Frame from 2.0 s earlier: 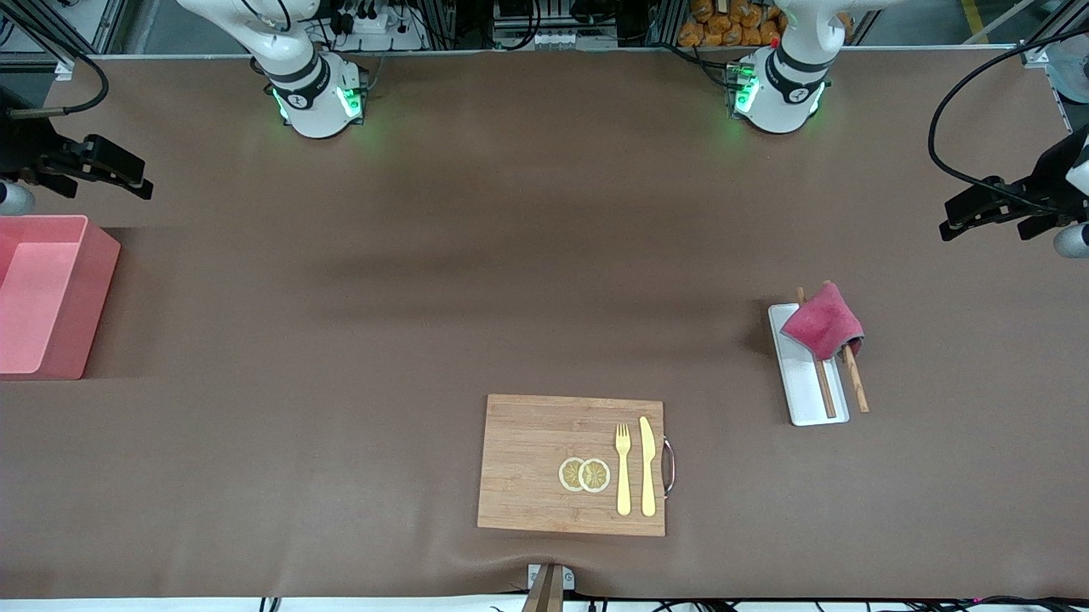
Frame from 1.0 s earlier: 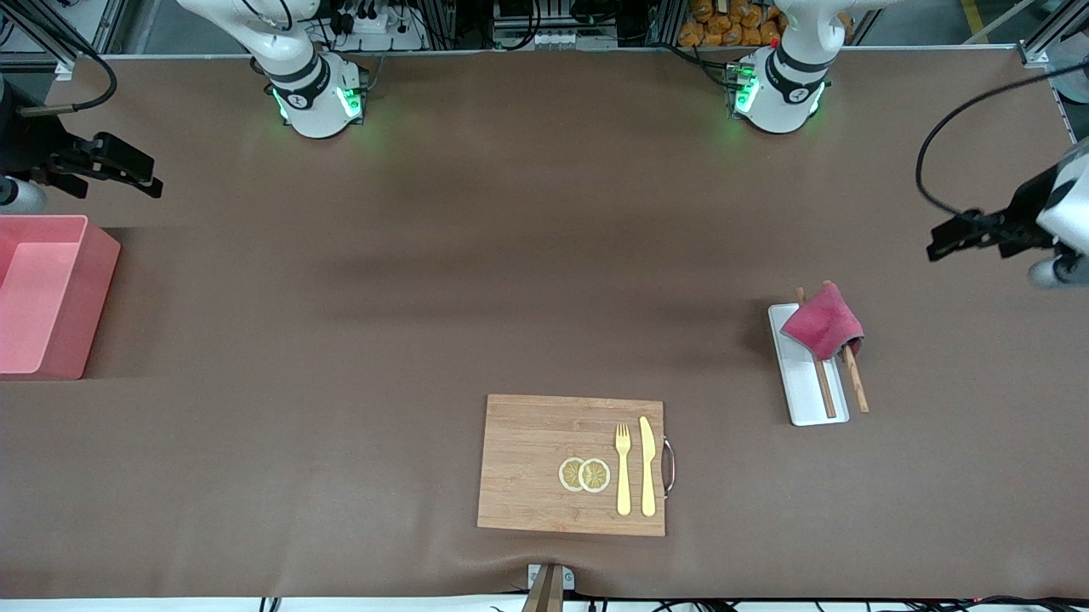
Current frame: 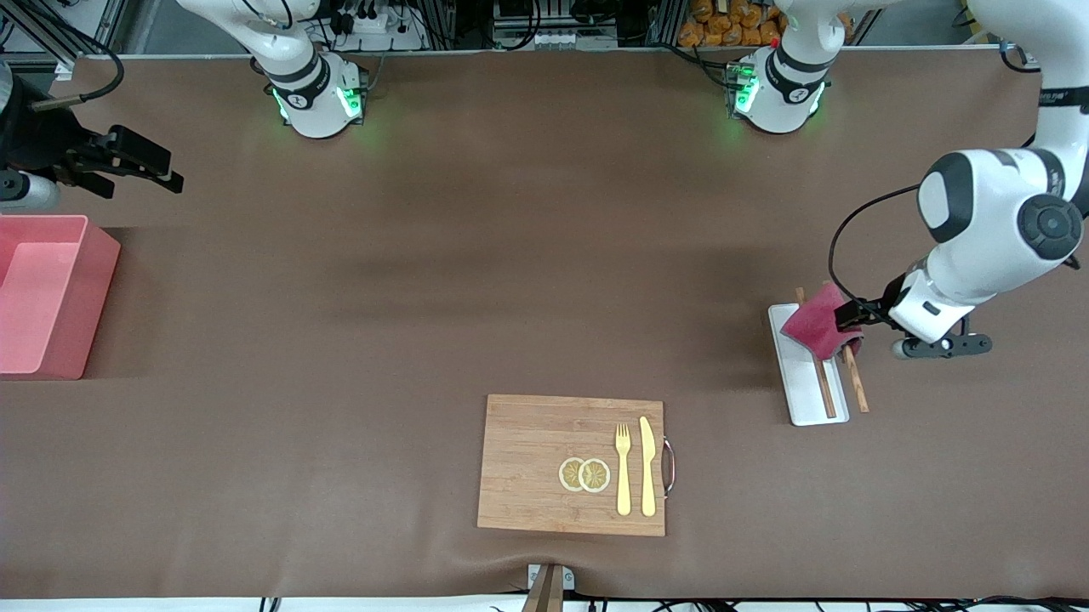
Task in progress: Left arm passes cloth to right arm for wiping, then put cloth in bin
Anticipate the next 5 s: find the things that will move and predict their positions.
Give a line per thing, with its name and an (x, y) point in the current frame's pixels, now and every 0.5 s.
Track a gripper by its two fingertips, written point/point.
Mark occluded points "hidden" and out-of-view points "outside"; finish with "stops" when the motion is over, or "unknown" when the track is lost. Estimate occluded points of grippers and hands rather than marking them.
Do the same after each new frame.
pink cloth: (822, 321) (820, 324) (817, 326) (680, 303) (513, 296) (476, 311) (442, 328) (439, 330) stops
robot's left gripper: (841, 328)/(891, 325) (836, 331)/(861, 329) (832, 336)/(834, 336) (701, 310)/(704, 309) (533, 296)/(535, 294) (479, 321)/(479, 319) (462, 316)/(462, 313) stops
robot's right gripper: (117, 192)/(180, 186) (135, 193)/(198, 184) (145, 216)/(206, 208) (185, 233)/(246, 223) (196, 246)/(254, 237) (232, 252)/(277, 247) (259, 284)/(288, 280) (349, 306)/(387, 282) (366, 322)/(408, 284) (376, 337)/(418, 297) (401, 330)/(423, 309)

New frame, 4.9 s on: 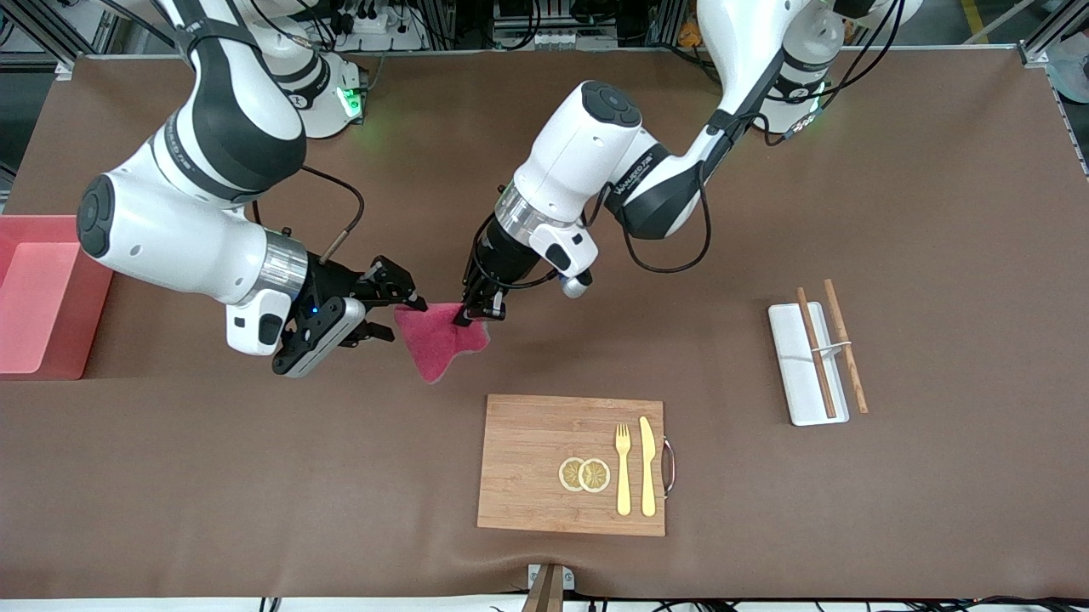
pink cloth: (439, 337) (441, 336) (389, 325) (317, 320) (309, 340) (232, 333) (150, 321) (133, 321) (229, 356) (271, 367) (212, 352)
robot's left gripper: (459, 322)/(458, 320) (459, 323)/(459, 320) (463, 333)/(462, 314) (572, 344)/(585, 295) (755, 326)/(796, 285) (870, 296)/(930, 276) (921, 275)/(991, 267) (938, 265)/(1010, 258) (953, 236)/(1027, 227) (956, 212)/(1032, 203) (949, 205)/(1025, 196)
robot's right gripper: (393, 334)/(424, 304) (414, 320)/(415, 319) (357, 303)/(358, 302) (298, 294)/(300, 293) (297, 328)/(298, 327) (198, 327)/(199, 327) (97, 298)/(99, 298) (110, 308)/(111, 308) (230, 360)/(231, 360) (272, 353)/(273, 353) (89, 317)/(91, 316)

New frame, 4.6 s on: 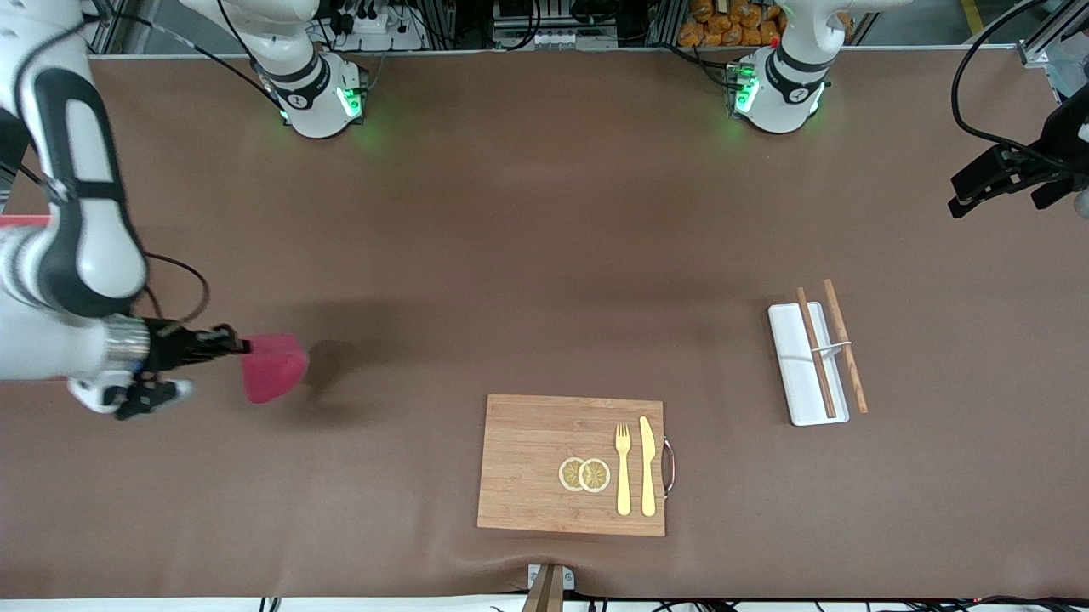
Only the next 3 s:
pink cloth: (272, 365) (188, 347) (104, 329) (37, 315) stops
robot's left gripper: (956, 212)/(1032, 203) (949, 204)/(1024, 195) (949, 203)/(1024, 194) (946, 202)/(1022, 194) (941, 200)/(1016, 191) (930, 194)/(1002, 187) (939, 196)/(1014, 189)
robot's right gripper: (244, 347)/(245, 346) (32, 293)/(34, 293) outside outside/(14, 279) (47, 296)/(105, 282) (42, 203)/(109, 203) (77, 202)/(144, 201)

